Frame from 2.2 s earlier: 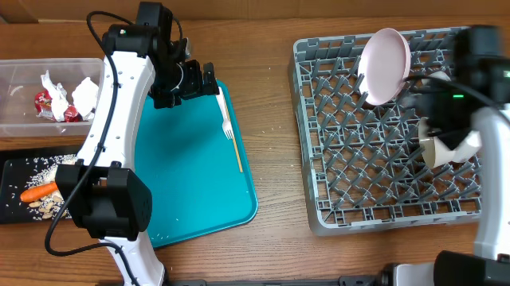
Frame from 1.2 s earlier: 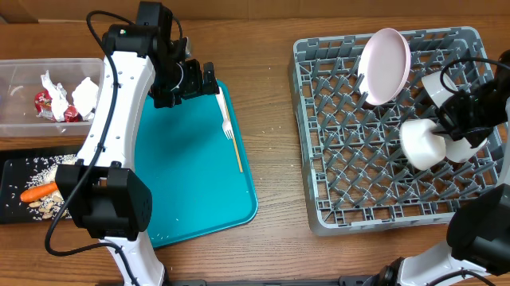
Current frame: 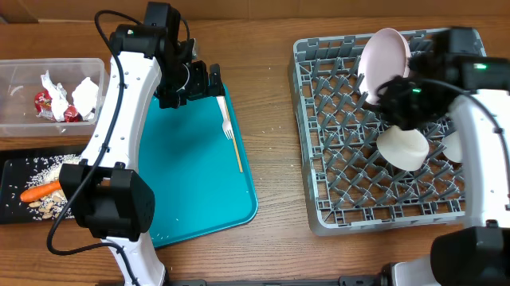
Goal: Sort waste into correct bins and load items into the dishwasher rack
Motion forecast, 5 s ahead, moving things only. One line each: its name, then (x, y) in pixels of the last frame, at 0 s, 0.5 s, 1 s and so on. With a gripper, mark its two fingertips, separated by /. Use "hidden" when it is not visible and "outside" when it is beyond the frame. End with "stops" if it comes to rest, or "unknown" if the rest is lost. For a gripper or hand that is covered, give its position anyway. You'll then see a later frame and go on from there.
robot's left gripper: (186, 102)/(223, 92) (156, 108)/(194, 92) (138, 117)/(174, 97) (166, 121)/(203, 107) (135, 102)/(173, 84) (63, 127)/(93, 95) stops
robot's right gripper: (367, 109)/(382, 118) (307, 92)/(342, 107) (298, 90)/(334, 103) (298, 90)/(334, 103) (278, 85)/(313, 96) (201, 130)/(236, 124) (198, 118)/(229, 112) (202, 118)/(230, 113) (206, 123)/(233, 118) (205, 128)/(230, 123) (213, 129)/(226, 127)

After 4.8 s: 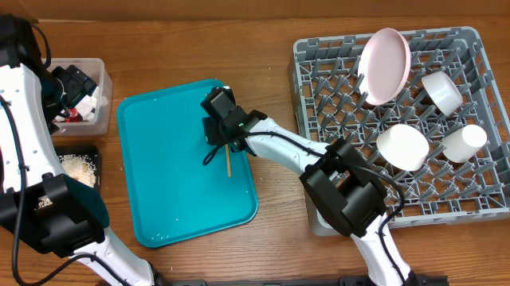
wooden chopstick: (225, 136) (223, 140) (226, 143) (226, 143) (225, 143) (225, 142) (228, 145) (261, 91) hidden hidden hidden
robot's right gripper: (210, 128)/(228, 125) (217, 132)/(227, 130) (223, 142)/(233, 141) (226, 155)/(236, 154) (223, 160)/(231, 158) (231, 159)/(232, 159) (235, 161)/(235, 161) (271, 105)/(271, 105) (319, 89)/(319, 89) (316, 105)/(317, 105) (309, 112)/(323, 112)

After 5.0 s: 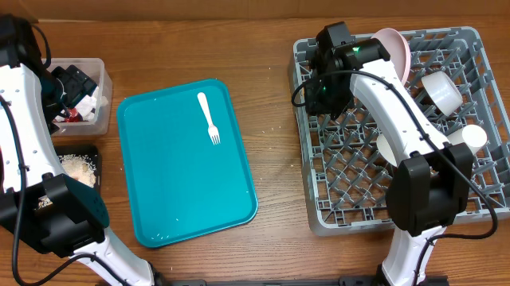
white plastic fork: (209, 118) (209, 118) (209, 118) hidden hidden hidden hidden (225, 118) stops
robot's right gripper: (309, 112)/(323, 112) (219, 98)/(256, 92) (197, 123)/(230, 115) (195, 127)/(225, 117) (195, 130)/(216, 122) (206, 128)/(213, 125) (211, 133)/(212, 133) (218, 124)/(227, 122) (211, 119)/(222, 116) (217, 117)/(232, 112) (224, 125)/(235, 121)

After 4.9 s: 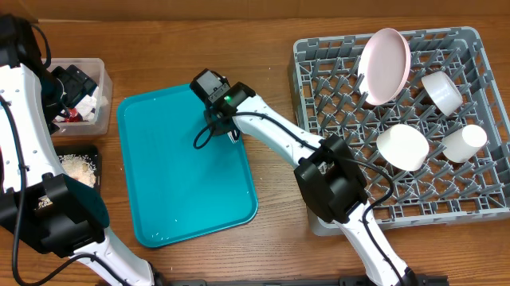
white plastic fork: (227, 118) (226, 119) (227, 121) (228, 123) (227, 124) (234, 110) (275, 80) (314, 78) (310, 96) stops
robot's right gripper: (223, 123)/(234, 120) (222, 127)/(234, 124) (221, 134)/(238, 129) (227, 137)/(237, 135) (228, 140)/(236, 138) (224, 132)/(232, 130) (297, 83)/(305, 83) (315, 94)/(323, 94) (305, 102)/(332, 101) (311, 98)/(349, 101) (352, 113)/(402, 123)

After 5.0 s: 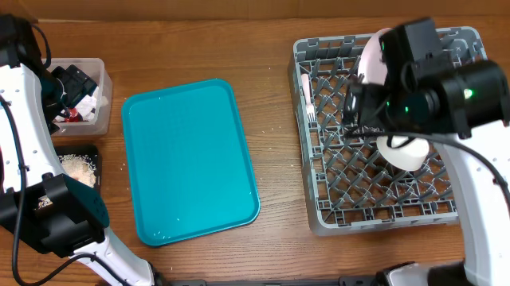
robot's right gripper: (352, 113)/(402, 123) (342, 158)/(389, 170) (334, 147)/(379, 160) (323, 144)/(363, 149) (341, 161)/(374, 160) (351, 164)/(390, 156) (365, 160)/(407, 153) (369, 156)/(412, 151) (365, 161)/(405, 160) stops

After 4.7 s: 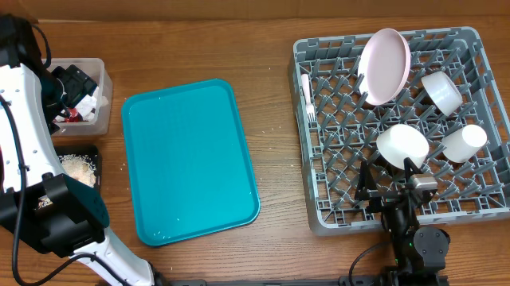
robot's left gripper: (60, 128)/(90, 96) (60, 128)/(90, 96) (70, 119)/(102, 88) (115, 140)/(155, 117) (122, 138)/(164, 127) (129, 166)/(169, 158) (123, 173)/(163, 164) stops

